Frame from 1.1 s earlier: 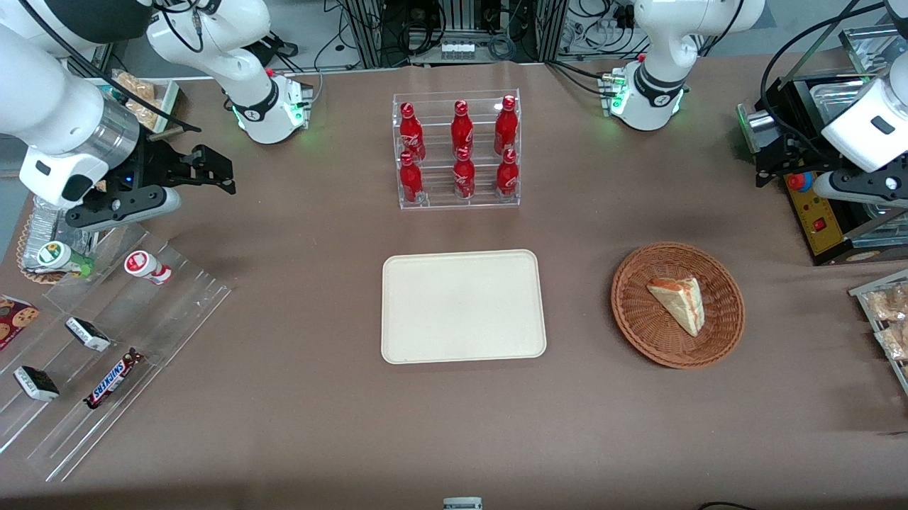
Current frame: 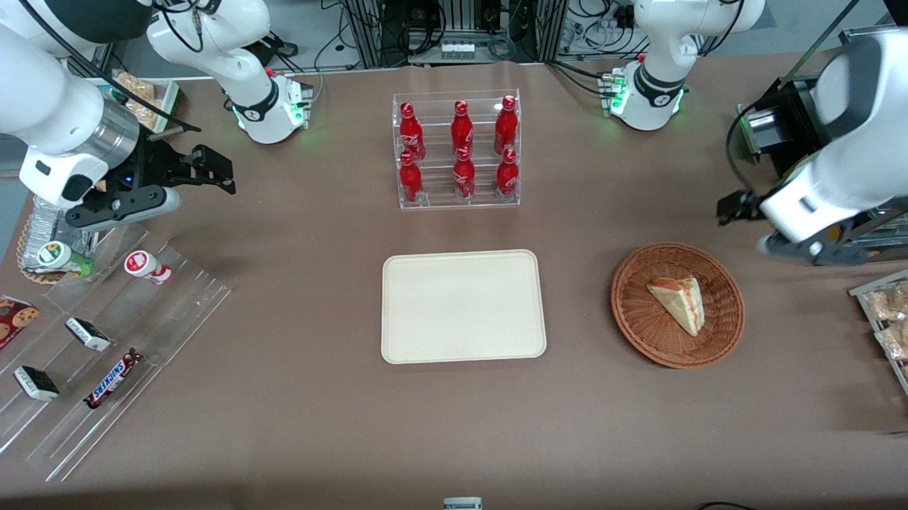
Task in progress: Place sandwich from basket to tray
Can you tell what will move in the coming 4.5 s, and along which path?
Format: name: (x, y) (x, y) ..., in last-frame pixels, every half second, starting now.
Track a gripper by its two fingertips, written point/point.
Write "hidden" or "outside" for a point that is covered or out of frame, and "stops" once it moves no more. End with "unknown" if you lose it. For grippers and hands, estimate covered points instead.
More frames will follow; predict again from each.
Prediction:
triangular sandwich: (680, 302) (680, 302) (679, 303) (661, 310) (562, 326) (512, 327) (482, 323) (457, 320) stops
right gripper: (721, 224)/(719, 204) (680, 274)/(681, 258) (674, 303)/(689, 287) (658, 306)/(674, 295) (552, 319)/(572, 318) (501, 319)/(522, 319) (471, 313)/(493, 312) (462, 303)/(483, 300) (575, 268)/(587, 258) (689, 234)/(691, 215)

